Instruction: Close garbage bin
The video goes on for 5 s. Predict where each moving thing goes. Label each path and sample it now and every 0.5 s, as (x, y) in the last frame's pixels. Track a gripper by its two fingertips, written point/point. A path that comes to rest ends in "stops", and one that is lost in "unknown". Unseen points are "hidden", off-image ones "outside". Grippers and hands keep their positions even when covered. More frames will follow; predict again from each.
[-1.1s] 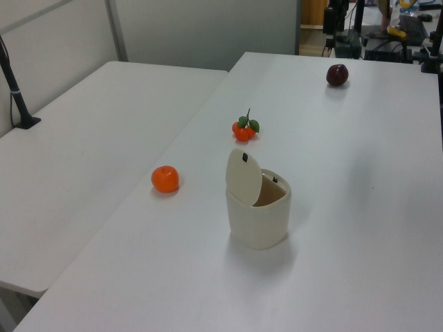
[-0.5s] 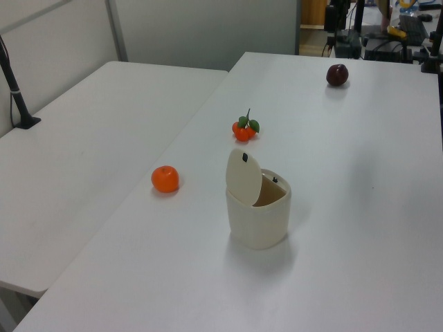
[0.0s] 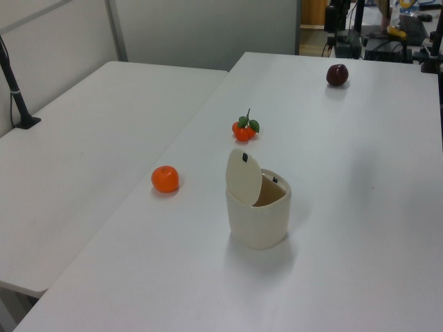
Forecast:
cream garbage bin lid: (244, 177) (244, 177) (244, 177) (244, 177) (244, 177) (244, 177) (244, 177) (248, 177) (254, 180) (258, 187) (258, 188)
gripper: (341, 31)/(332, 45) (337, 41)/(336, 43) (327, 48)/(327, 48) (288, 80)/(288, 80) (262, 103)/(262, 104) (236, 136)/(236, 136) (231, 155)/(231, 155) (247, 163)/(247, 163) (259, 166)/(259, 167) (264, 183)/(264, 183) (264, 183)/(264, 183)

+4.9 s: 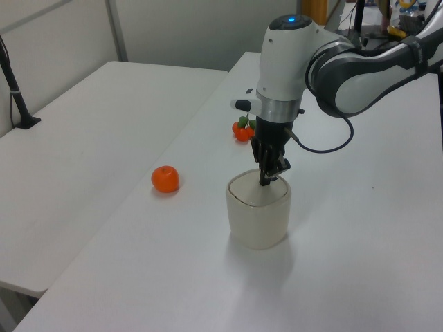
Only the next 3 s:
gripper: (264, 183)/(264, 183) (264, 184)/(264, 184) (264, 184)/(264, 184) (266, 162)/(266, 162) (288, 110)/(288, 110) (317, 67)/(317, 67) (325, 56)/(321, 63)

